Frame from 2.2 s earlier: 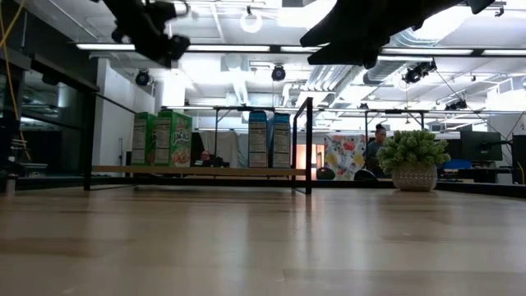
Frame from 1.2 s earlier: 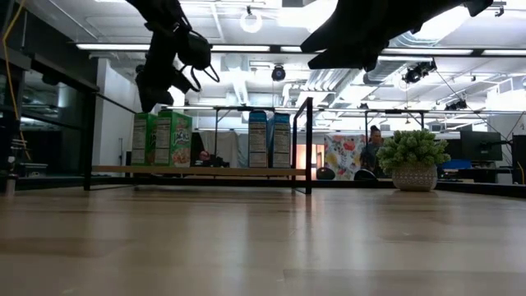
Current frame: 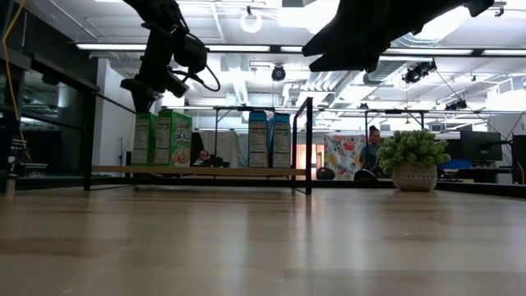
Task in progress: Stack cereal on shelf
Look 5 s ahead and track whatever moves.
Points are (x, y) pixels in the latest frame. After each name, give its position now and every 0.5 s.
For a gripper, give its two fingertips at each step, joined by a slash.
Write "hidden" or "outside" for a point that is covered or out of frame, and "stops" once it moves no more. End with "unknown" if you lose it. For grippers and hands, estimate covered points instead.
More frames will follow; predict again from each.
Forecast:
robot's left gripper: (140, 119)/(140, 119) (134, 117)/(134, 117) (138, 118)/(138, 118) (156, 99)/(156, 99) (168, 105)/(168, 105) (160, 124)/(160, 124) (164, 125)/(164, 125) (160, 112)/(160, 112) (187, 107)/(187, 107) (207, 113)/(207, 113) (195, 118)/(195, 118)

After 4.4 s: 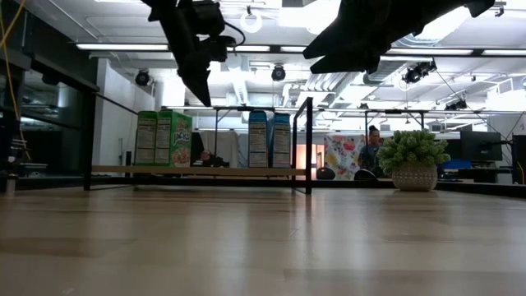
robot's left gripper: (208, 108)/(208, 108) (197, 117)/(197, 117) (191, 118)/(191, 118) (190, 117)/(190, 117) (223, 66)/(223, 66) outside (187, 8)/outside (192, 12)/outside outside outside outside

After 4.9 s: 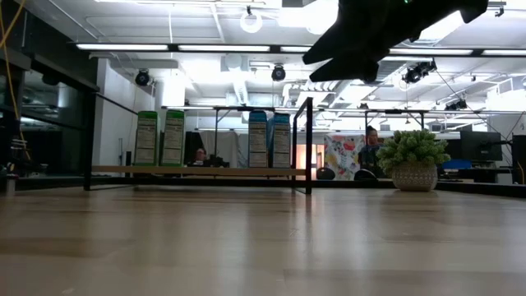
yellow Pops cereal box: hidden hidden hidden hidden hidden hidden (177, 54) (210, 105) (208, 118) (212, 129) (217, 136)
robot's left gripper: outside outside outside outside outside outside (183, 46)/(174, 46) (212, 98)/(209, 97) (209, 116)/(206, 117) stops

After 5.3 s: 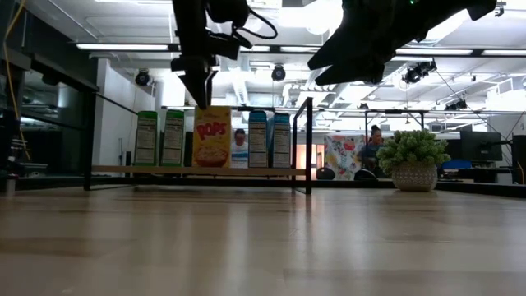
robot's left gripper: (208, 105)/(204, 109) (201, 69)/(199, 70) (184, 26)/(182, 19) outside outside outside outside outside outside outside outside
robot's right gripper: (308, 67)/(315, 82) (308, 67)/(314, 82) (305, 60)/(311, 75) (291, 14)/(295, 37) outside/(336, 14) outside outside outside outside outside outside

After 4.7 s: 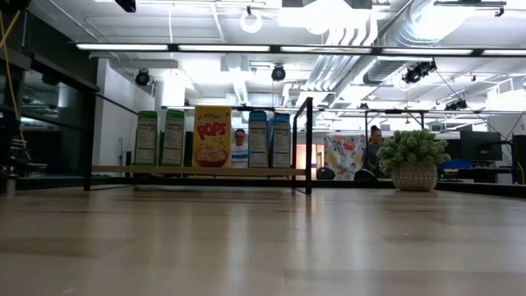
yellow Pops cereal box: hidden hidden (238, 87) (242, 112) (240, 121) (230, 122) (226, 132) (224, 133) (214, 133) (208, 133) (207, 133)
robot's right gripper: outside outside (232, 59)/(236, 60) (234, 89)/(240, 89) (232, 98)/(239, 99) (225, 94)/(231, 98) (221, 109)/(227, 112) (217, 111)/(223, 113) (208, 107)/(218, 110) (200, 102)/(211, 106) (202, 103)/(214, 104)

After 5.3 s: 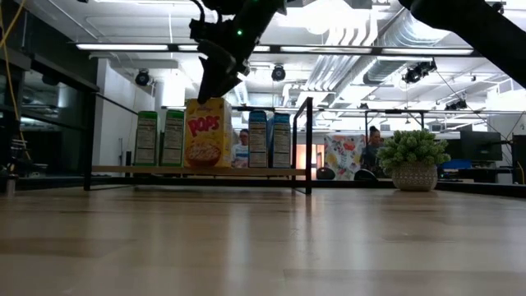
robot's right gripper: (200, 102)/(210, 102) (204, 103)/(211, 98) (202, 100)/(209, 91) (205, 119)/(211, 106) (203, 110)/(208, 93) (204, 108)/(210, 91) (206, 123)/(211, 103) (205, 116)/(211, 94) (200, 115)/(207, 94) (206, 122)/(211, 100) (207, 124)/(214, 104)

